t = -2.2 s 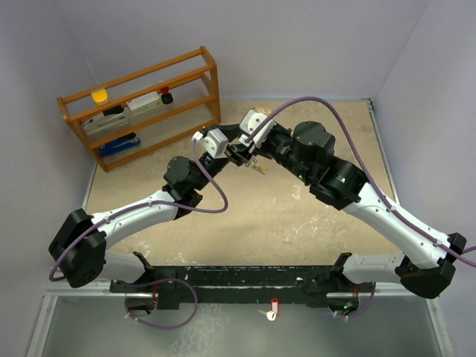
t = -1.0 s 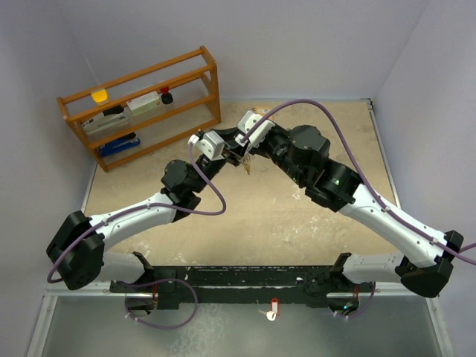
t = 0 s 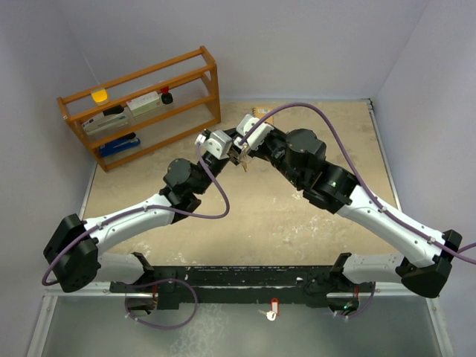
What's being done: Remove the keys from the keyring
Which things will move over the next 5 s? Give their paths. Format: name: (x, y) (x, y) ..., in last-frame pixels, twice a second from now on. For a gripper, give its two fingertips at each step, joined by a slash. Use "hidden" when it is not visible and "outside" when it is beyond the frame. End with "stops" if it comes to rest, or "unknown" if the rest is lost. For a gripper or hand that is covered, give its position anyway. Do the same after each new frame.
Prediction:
large metal keyring with clips: (242, 146) (241, 145) (237, 141) (230, 140) (199, 120) hidden hidden (211, 141) (220, 135) (226, 135) (225, 135)
key with yellow tag: (244, 164) (244, 167) (236, 160) (228, 157) (210, 135) hidden hidden (204, 167) (211, 165) (227, 162) (219, 163)
robot's left gripper: (247, 123)/(249, 124) (244, 121)/(246, 122) (239, 119)/(241, 120) (233, 121)/(235, 122) (199, 100)/(201, 101) (196, 107)/(198, 107) (212, 119)/(214, 119) (215, 120)/(217, 121) (222, 114)/(223, 115) (226, 116)/(228, 117) (227, 117)/(229, 117)
robot's right gripper: (255, 124)/(255, 124) (254, 126)/(254, 126) (242, 131)/(242, 131) (236, 135)/(236, 135) (249, 165)/(249, 165) (292, 135)/(292, 135) (295, 175)/(297, 175) (287, 166)/(304, 163) (262, 173)/(273, 164) (240, 174)/(247, 163) (230, 171)/(238, 159)

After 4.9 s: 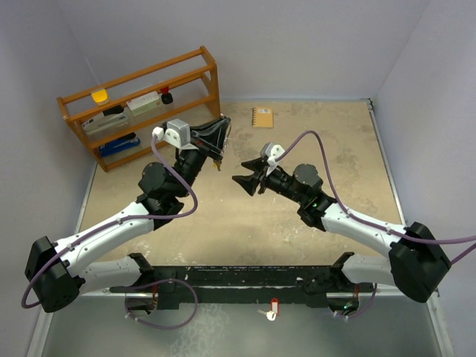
large metal keyring with clips: (224, 135) (227, 135) (229, 135) (229, 135) (220, 136) (261, 159) (242, 149) (245, 155) (239, 153) (239, 155) (247, 158)
key with yellow tag: (217, 164) (227, 159) (227, 160) (227, 157) (235, 152) hidden hidden hidden hidden hidden hidden
robot's left gripper: (227, 117)/(228, 117) (227, 116)/(229, 117) (229, 116)/(231, 117) (229, 115)/(231, 115) (222, 113)/(223, 113) (193, 125)/(202, 125) (209, 127)/(220, 129) (230, 138)/(244, 147) (227, 137)/(244, 147) (223, 135)/(242, 143) (231, 132)/(251, 143)
robot's right gripper: (233, 175)/(241, 163) (225, 165)/(233, 153) (222, 165)/(229, 154) (221, 163)/(225, 157) (225, 159)/(225, 159) (255, 138)/(255, 138) (255, 137)/(255, 137) (253, 136)/(253, 136) (254, 134)/(254, 134) stops

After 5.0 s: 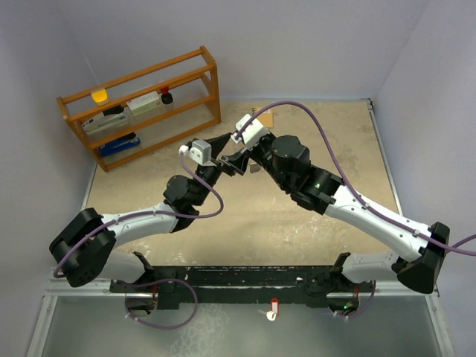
large metal keyring with clips: (247, 158) (243, 151) (245, 152) (247, 153) (249, 156) (249, 156) (248, 154) (248, 155) (243, 155) (237, 158) (238, 158)
robot's left gripper: (232, 133)/(252, 144) (237, 135)/(253, 145) (241, 133)/(256, 143) (247, 134)/(260, 143) (248, 133)/(261, 143) (253, 134)/(260, 140) (255, 134)/(261, 139) (256, 135)/(258, 136) (251, 135)/(252, 136) (249, 140)/(250, 142) (253, 145)/(254, 146)

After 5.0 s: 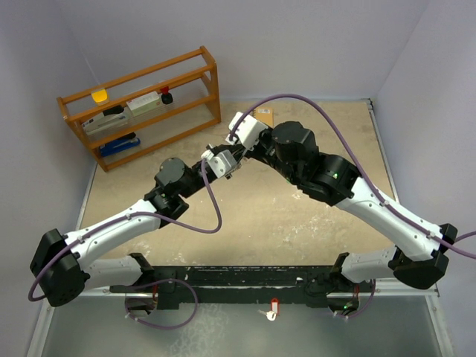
large metal keyring with clips: (238, 158) (240, 158) (243, 157) (248, 155) (247, 155) (247, 155) (246, 155) (245, 155) (236, 159) (235, 162) (238, 166)
robot's left gripper: (253, 144)/(254, 146) (256, 142)/(257, 143) (257, 139)/(259, 141) (255, 134)/(259, 139) (250, 129)/(258, 137) (253, 130)/(257, 135) (254, 131)/(255, 133) (251, 134)/(252, 135) (242, 142)/(243, 143) (247, 149)/(248, 151) (253, 157)/(254, 158)
robot's right gripper: (257, 131)/(257, 131) (260, 131)/(260, 131) (259, 130)/(259, 130) (259, 126)/(259, 126) (259, 127)/(259, 127) (258, 127)/(258, 127) (258, 126)/(258, 126) (257, 127)/(257, 127) (253, 129)/(253, 129) (254, 135)/(254, 135) (256, 143)/(256, 143)

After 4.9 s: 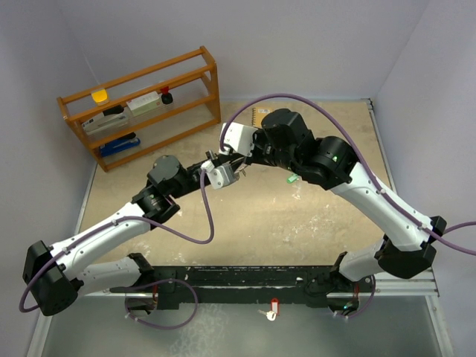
large metal keyring with clips: (237, 165) (240, 171) (250, 174) (241, 178) (234, 182) (238, 185) (242, 190) (237, 179) (229, 153) (238, 156) (253, 155)
key with yellow tag: hidden hidden hidden hidden hidden (245, 166) (249, 171) (229, 160) (225, 133) (243, 131) (264, 135)
robot's left gripper: (253, 156)/(253, 157) (254, 164)/(255, 166) (264, 166)/(264, 168) (252, 171)/(253, 173) (243, 174)/(243, 176) (251, 175)/(251, 177) (255, 179)/(255, 180) (239, 169)/(239, 171) (232, 138)/(232, 139) (245, 135)/(245, 136) (264, 140)/(264, 141)
robot's right gripper: (256, 142)/(256, 142) (255, 152)/(255, 152) (252, 156)/(252, 156) (243, 155)/(243, 155) (233, 157)/(233, 157) (242, 168)/(242, 168) (244, 176)/(244, 161) (251, 173)/(257, 150) (267, 165)/(278, 143) (266, 159)/(282, 136) (280, 144)/(302, 125)

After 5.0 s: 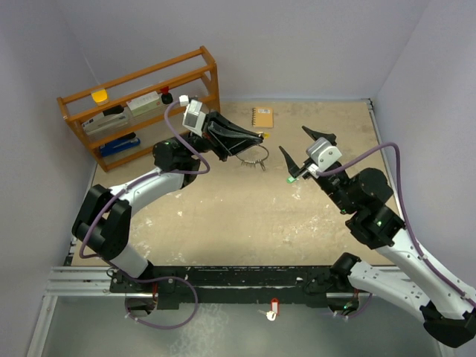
large metal keyring with clips: (253, 155) (262, 163) (266, 170) (267, 168) (268, 167) (267, 167) (269, 162) (268, 159) (263, 148) (257, 162) (259, 148)
key with yellow tag: (264, 135) (275, 144) (274, 144) (277, 142) (279, 148) (279, 148) (276, 139) (275, 136) (268, 123) (267, 134) (264, 133)
robot's left gripper: (262, 138)/(262, 139) (272, 148)/(272, 149) (276, 154)/(276, 156) (278, 152)/(278, 153) (279, 151)/(278, 153) (279, 152)/(278, 153) (279, 149)/(279, 151) (279, 146)/(278, 147) (274, 132)/(274, 133) (269, 136)/(268, 138) (265, 136)/(265, 137)
robot's right gripper: (280, 144)/(301, 126) (277, 149)/(296, 126) (274, 148)/(285, 132) (269, 152)/(280, 135) (272, 152)/(282, 136) (266, 150)/(272, 139) (274, 146)/(274, 145) (272, 142)/(272, 142) (263, 129)/(263, 129) (252, 162)/(252, 162) (274, 155)/(279, 147)

